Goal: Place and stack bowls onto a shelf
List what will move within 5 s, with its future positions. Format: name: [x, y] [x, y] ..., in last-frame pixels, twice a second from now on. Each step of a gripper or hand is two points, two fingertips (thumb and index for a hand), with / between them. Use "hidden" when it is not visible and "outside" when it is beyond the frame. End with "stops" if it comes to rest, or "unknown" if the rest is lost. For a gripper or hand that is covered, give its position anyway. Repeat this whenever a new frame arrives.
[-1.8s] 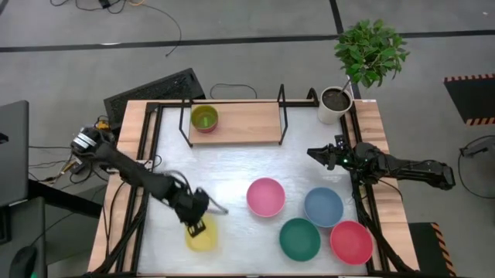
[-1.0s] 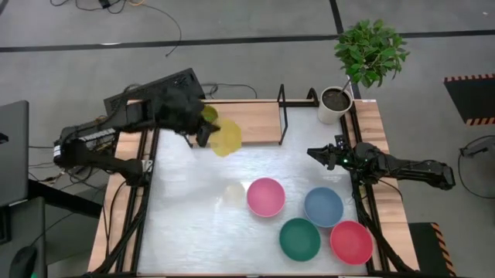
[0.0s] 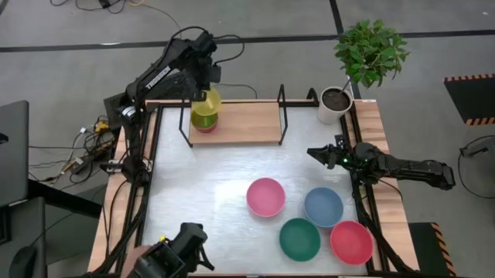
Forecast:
translucent yellow bowl: [206, 102] [204, 106] [201, 110] [199, 114] [200, 116] [202, 117] stops
human hand: [154, 255]/[148, 246] [161, 251]/[154, 241] [169, 247]/[160, 237] [175, 244]/[165, 234] [179, 244]/[168, 235] [182, 246]/[175, 233] [182, 249]/[183, 228] [178, 254]/[174, 242] outside outside outside
robot's left gripper: [210, 90]/[210, 90] [205, 95]/[205, 95] [209, 99]/[209, 99] [206, 105]/[206, 105] [208, 105]/[208, 105] [210, 106]/[210, 106] [211, 107]/[210, 108] [214, 100]/[211, 106] [222, 99]/[220, 107] [246, 131]/[248, 138] [243, 164]/[246, 172]

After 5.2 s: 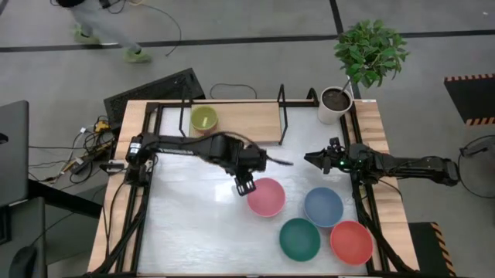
pink bowl: [265, 197] [265, 197] [265, 197] [265, 197] [264, 192] [260, 153] [252, 125] [247, 113] [244, 116] stops
robot's left gripper: [244, 166]/[248, 174] [260, 166]/[264, 174] [259, 173]/[264, 180] [256, 182]/[259, 187] [260, 181]/[260, 181] [255, 136]/[255, 136] [245, 102]/[245, 102] [246, 102]/[246, 102] [242, 100]/[242, 100] [242, 106]/[242, 106] [241, 105]/[242, 110]

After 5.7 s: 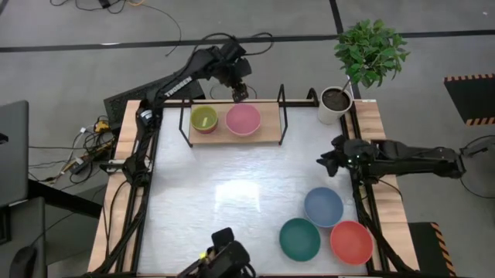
blue bowl: [323, 207] [323, 207] [321, 205] [312, 196] [289, 166] [265, 172] [258, 178] stops
dark green bowl: [299, 239] [299, 239] [298, 241] [295, 246] [292, 250] stops
red bowl: [351, 242] [351, 242] [351, 242] [351, 242] [351, 242] [351, 242] [351, 242] [351, 242] [351, 242] [351, 242] [335, 224]
robot's left gripper: [243, 82]/[246, 91] [245, 83]/[248, 91] [244, 82]/[246, 92] [240, 81]/[243, 91] [237, 84]/[240, 93] [230, 90]/[234, 100] [228, 93]/[231, 102] [228, 92]/[231, 102] [230, 93]/[233, 102] stops
robot's right gripper: [315, 161]/[319, 157] [317, 184]/[321, 177] [324, 193]/[328, 185] [318, 184]/[318, 184] [297, 158]/[297, 158] [271, 160]/[271, 159] [260, 165]/[261, 163] [274, 159]/[277, 153] [329, 201]/[329, 201] [348, 234]/[348, 234] [333, 230]/[334, 230]

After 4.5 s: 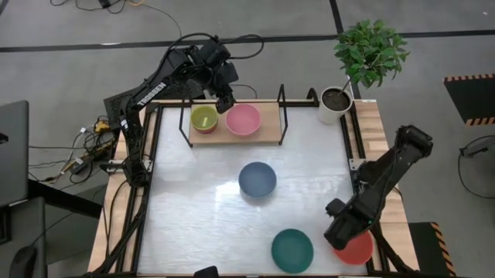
dark green bowl: [292, 250] [292, 250] [292, 250] [292, 250] [292, 250] [291, 246] [289, 226] [287, 210] [284, 209] [282, 208] [279, 208]
red bowl: [351, 242] [335, 224] [319, 206] [305, 190] [298, 185] [293, 178] [291, 169] [289, 161] stops
robot's left gripper: [233, 92]/[236, 101] [233, 92]/[235, 102] [233, 92]/[235, 102] [233, 92]/[235, 102] [232, 91]/[234, 101] [233, 91]/[235, 101] [234, 90]/[236, 100] [232, 89]/[235, 99] [239, 106]/[240, 115] [245, 146]/[246, 156] [237, 159]/[240, 168]
robot's right gripper: [348, 234]/[348, 234] [333, 230]/[334, 230] [313, 201]/[313, 201] [285, 183]/[286, 182] [283, 189]/[283, 189] [298, 241]/[298, 241] [289, 231]/[289, 231] [272, 208]/[272, 208] [283, 192]/[283, 191] [322, 204]/[322, 203] [336, 209]/[339, 203]

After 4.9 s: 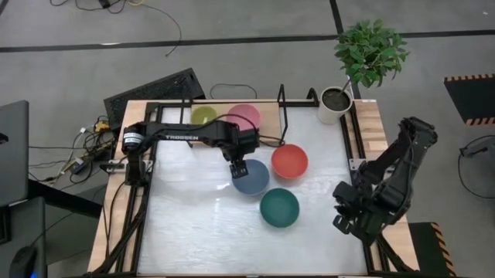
blue bowl: [251, 177] [246, 181] [241, 185] [245, 153] [246, 102] [245, 106] [243, 110] [242, 114] stops
robot's left gripper: [238, 157]/[241, 166] [235, 164]/[238, 168] [235, 170]/[235, 170] [242, 134]/[242, 134] [233, 92]/[233, 92] [233, 99]/[233, 99] [230, 101]/[230, 101] [232, 102]/[232, 102] [233, 102]/[233, 102] [233, 104]/[233, 104] [235, 103]/[236, 105]
robot's right gripper: [335, 208]/[338, 203] [337, 209]/[340, 203] [333, 204]/[336, 198] [328, 199]/[332, 194] [325, 196]/[329, 191] stops

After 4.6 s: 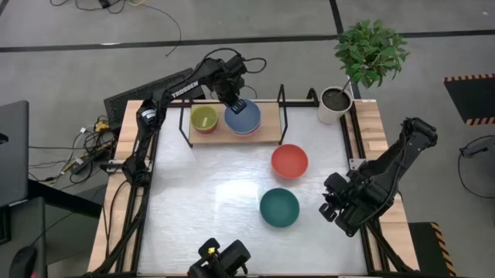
robot's left gripper: [233, 105]/[233, 105] [235, 102]/[237, 104] [235, 95]/[238, 98] [236, 104]/[236, 104] [237, 102]/[237, 102] [247, 108]/[248, 109] [272, 139]/[269, 147] [277, 159]/[270, 171] [281, 162]/[273, 172] [278, 162]/[271, 172] [275, 163]/[271, 168]
robot's right gripper: [323, 195]/[327, 191] [322, 196]/[326, 191] [322, 196]/[326, 191] [322, 196]/[326, 191] [321, 191]/[325, 186] [313, 173]/[320, 168] [315, 179]/[322, 172] [322, 193]/[328, 186] [325, 198]/[331, 191] stops

